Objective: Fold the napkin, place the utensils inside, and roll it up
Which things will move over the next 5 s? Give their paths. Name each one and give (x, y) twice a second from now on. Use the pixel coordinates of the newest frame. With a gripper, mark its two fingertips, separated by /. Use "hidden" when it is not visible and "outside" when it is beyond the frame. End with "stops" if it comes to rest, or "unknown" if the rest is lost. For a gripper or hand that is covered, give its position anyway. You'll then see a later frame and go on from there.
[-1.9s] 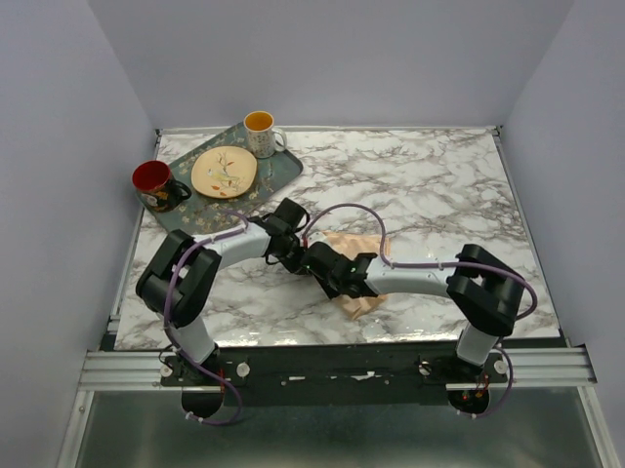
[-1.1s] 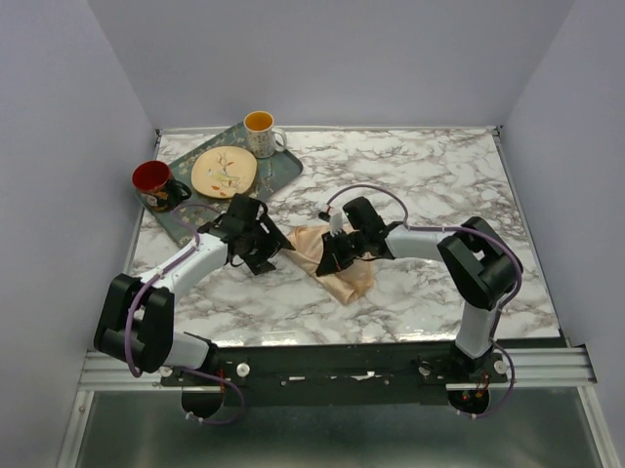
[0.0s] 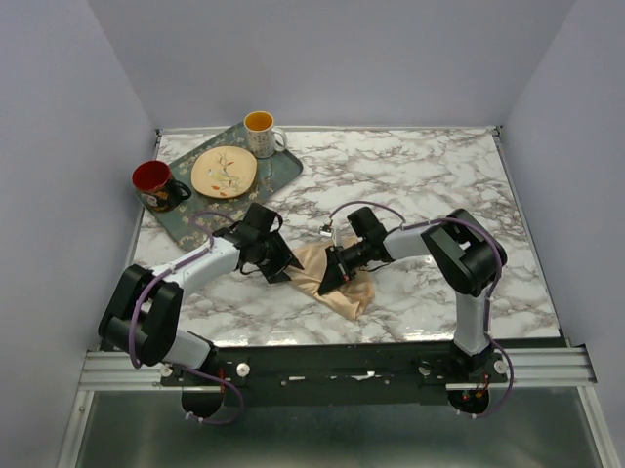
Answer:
robot's left gripper: (290, 278)/(302, 268) (290, 278)/(302, 269) (292, 285)/(304, 274) (294, 288)/(308, 276) (300, 284)/(312, 274) (304, 281)/(310, 276) (308, 280)/(313, 276) (310, 282)/(313, 279) (312, 282)/(314, 280) (314, 277)/(316, 275) (294, 276)/(313, 256)
robot's right gripper: (320, 292)/(320, 292) (321, 291)/(321, 291) (321, 291)/(321, 291) (320, 292)/(320, 292) (321, 291)/(321, 291) (322, 289)/(322, 289) (317, 286)/(327, 279) (321, 296)/(336, 280) (323, 292)/(335, 278) (327, 284)/(330, 281) (323, 284)/(326, 281)

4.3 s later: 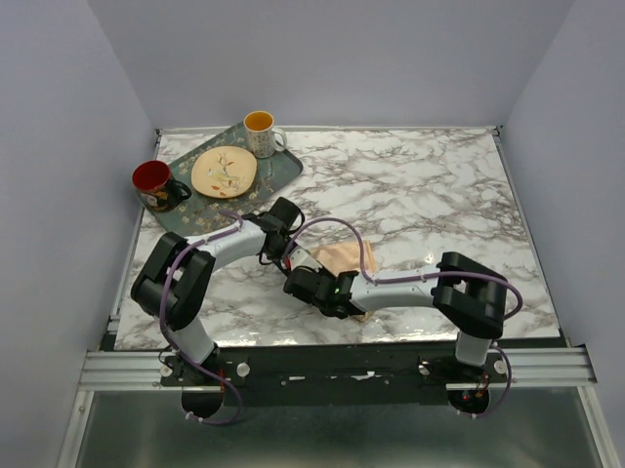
peach satin napkin: (341, 275) (340, 272) (339, 270) (328, 275) (322, 279) (324, 280) (326, 282) (328, 284) stops
robot's left gripper: (314, 280)/(316, 277) (310, 278)/(315, 272) (276, 269)/(297, 247) (259, 265)/(279, 245) (263, 272)/(285, 255) (269, 289)/(291, 273) (284, 291)/(308, 275) (285, 285)/(306, 271) (277, 280)/(301, 267) (284, 293)/(306, 277) (293, 286)/(307, 274)
robot's right gripper: (326, 287)/(332, 281) (325, 285)/(327, 282) (321, 285)/(323, 282) (309, 289)/(310, 287) (310, 295)/(311, 294) stops

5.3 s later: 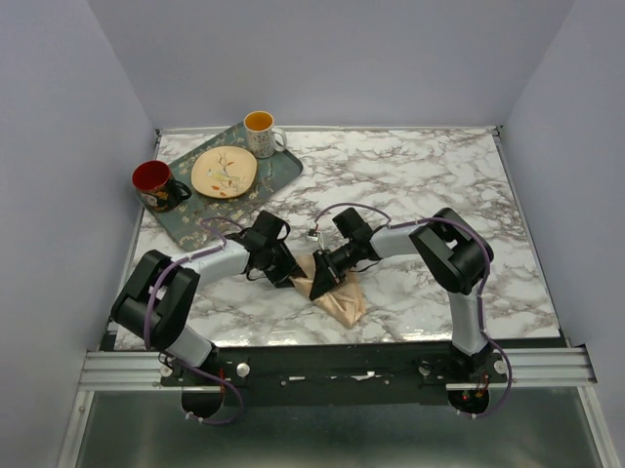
robot's left gripper: (297, 282)/(305, 276) (300, 279)/(306, 274) (299, 278)/(305, 273) (300, 278)/(306, 272) (300, 276)/(306, 270) (299, 277)/(305, 271) (300, 280)/(305, 273) (302, 282)/(307, 275) (302, 282)/(308, 274) (282, 277)/(301, 253) (275, 275)/(298, 256)
robot's right gripper: (311, 298)/(312, 298) (311, 294)/(315, 292) (334, 281)/(340, 279) (338, 261)/(338, 261) (341, 252)/(352, 248) (307, 290)/(326, 274) (309, 294)/(321, 283) (314, 291)/(318, 288) (315, 291)/(319, 288) (315, 290)/(318, 287) (319, 288)/(321, 288)

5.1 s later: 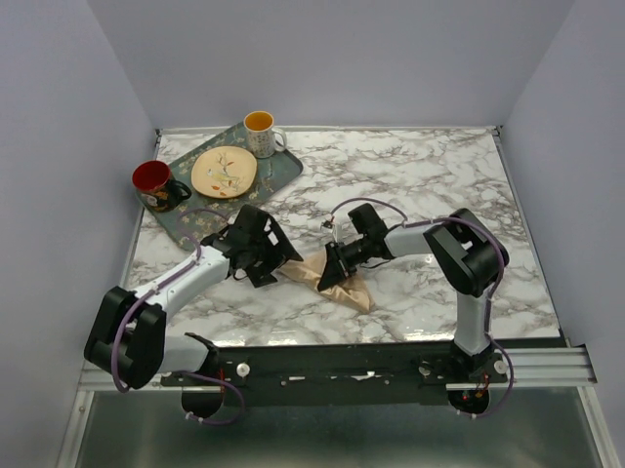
robot's left gripper: (277, 278)/(301, 259) (290, 287)/(313, 269) (299, 280)/(315, 265) (305, 275)/(308, 272) (306, 273)/(306, 273) (303, 278)/(303, 278) (303, 279)/(303, 279) (297, 282)/(309, 271) (276, 275)/(297, 258) (288, 279)/(309, 262) (294, 281)/(307, 269)
robot's right gripper: (319, 289)/(321, 289) (318, 290)/(320, 290) (318, 290)/(320, 290) (319, 289)/(321, 289) (317, 283)/(328, 277) (307, 300)/(322, 284) (315, 296)/(322, 288) (319, 293)/(319, 293) stops

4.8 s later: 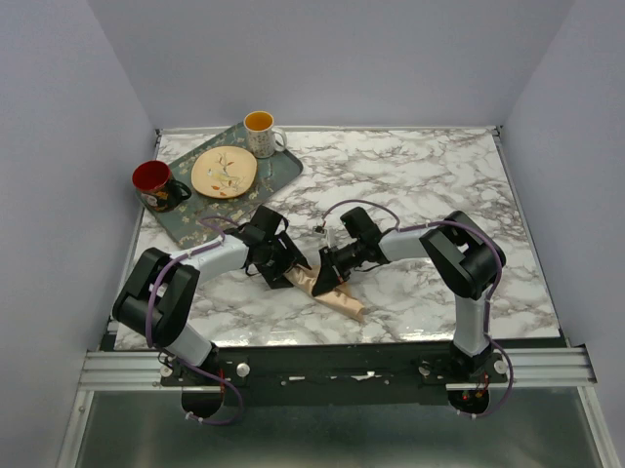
robot's left gripper: (292, 283)/(309, 268) (295, 280)/(303, 272) (292, 280)/(310, 264) (299, 284)/(314, 268) (308, 278)/(312, 273) (308, 276)/(308, 276) (305, 280)/(305, 280) (305, 281)/(305, 281) (305, 282)/(305, 282) (289, 282)/(305, 266) (269, 266)/(290, 244)
robot's right gripper: (315, 293)/(316, 293) (318, 292)/(318, 292) (318, 291)/(318, 291) (317, 291)/(317, 291) (319, 288)/(320, 287) (317, 281)/(328, 271) (310, 297)/(324, 282) (312, 298)/(322, 286) (317, 294)/(320, 290) (317, 290)/(321, 287) (318, 283)/(321, 282)

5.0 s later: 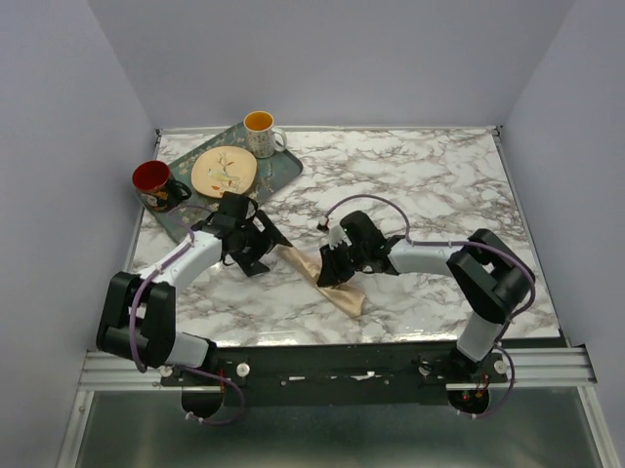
robot's left gripper: (269, 267)/(290, 245) (284, 281)/(305, 263) (296, 277)/(313, 260) (298, 276)/(309, 265) (302, 271)/(307, 266) (300, 271)/(306, 266) (300, 272)/(307, 267) (301, 272)/(307, 266) (301, 272)/(307, 266) (301, 272)/(307, 266) (295, 273)/(305, 263)
robot's right gripper: (319, 283)/(321, 281) (319, 285)/(320, 285) (318, 286)/(319, 286) (318, 285)/(319, 284) (319, 282)/(322, 281) (322, 275)/(330, 270) (313, 290)/(324, 279) (313, 289)/(325, 275) (312, 285)/(326, 268) (314, 285)/(323, 275) (318, 281)/(321, 277)

